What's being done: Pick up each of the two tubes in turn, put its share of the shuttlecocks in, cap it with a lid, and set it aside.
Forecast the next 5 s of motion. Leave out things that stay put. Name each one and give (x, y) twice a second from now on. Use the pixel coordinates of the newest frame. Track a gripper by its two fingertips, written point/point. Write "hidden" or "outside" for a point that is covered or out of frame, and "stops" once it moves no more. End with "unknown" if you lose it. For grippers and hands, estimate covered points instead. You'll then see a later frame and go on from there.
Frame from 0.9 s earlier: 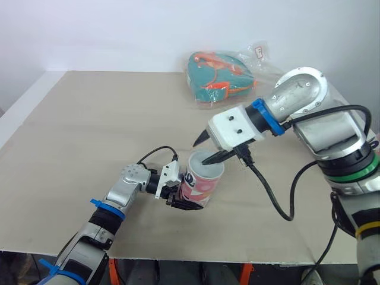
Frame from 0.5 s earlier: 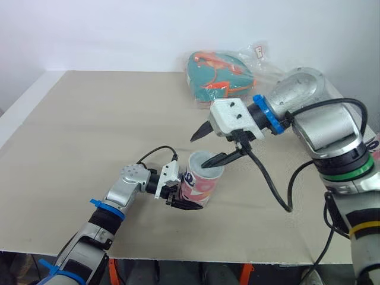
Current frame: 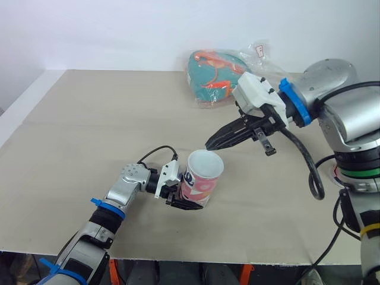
pink patterned tube: (201, 179) (201, 179) (198, 179) (198, 177) (195, 180) (194, 180) (194, 180) (194, 180) (194, 180) (188, 177) (189, 175)
round white lid: (206, 164) (205, 165) (201, 165) (200, 162) (197, 167) (196, 167) (196, 167) (196, 167) (196, 167) (188, 160) (189, 157)
left gripper: (199, 180)/(204, 207) (199, 180)/(204, 207) (197, 179)/(202, 206) (198, 179)/(204, 206) (190, 181)/(194, 209) (171, 174)/(170, 201) (156, 168)/(155, 196) (150, 173)/(148, 202) (150, 156)/(151, 186) (152, 151)/(154, 183) (162, 150)/(161, 183)
right gripper: (205, 144)/(207, 149) (200, 163)/(202, 167) (199, 156)/(202, 166) (217, 120)/(222, 152) (240, 132)/(240, 166) (241, 150)/(238, 180) (223, 174)/(219, 199) (204, 176)/(203, 202) (201, 176)/(196, 204) (193, 172)/(188, 198) (194, 177)/(188, 191)

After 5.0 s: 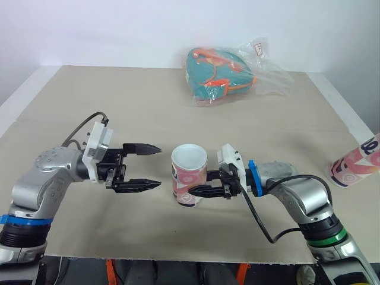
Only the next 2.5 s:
pink patterned tube: (189, 175) (232, 149) (298, 136) (313, 139) (315, 140) (317, 141)
round white lid: (189, 157) (237, 130) (310, 117) (327, 120) (332, 122) (336, 123)
left gripper: (162, 150)/(161, 183) (185, 136)/(184, 169) (206, 125)/(208, 155) (208, 121)/(214, 147) (206, 119)/(215, 143) (205, 118)/(216, 140)
right gripper: (194, 177)/(188, 191) (233, 153)/(225, 163) (298, 141)/(284, 147) (311, 144)/(295, 150) (312, 154)/(293, 159) (313, 164)/(291, 168)

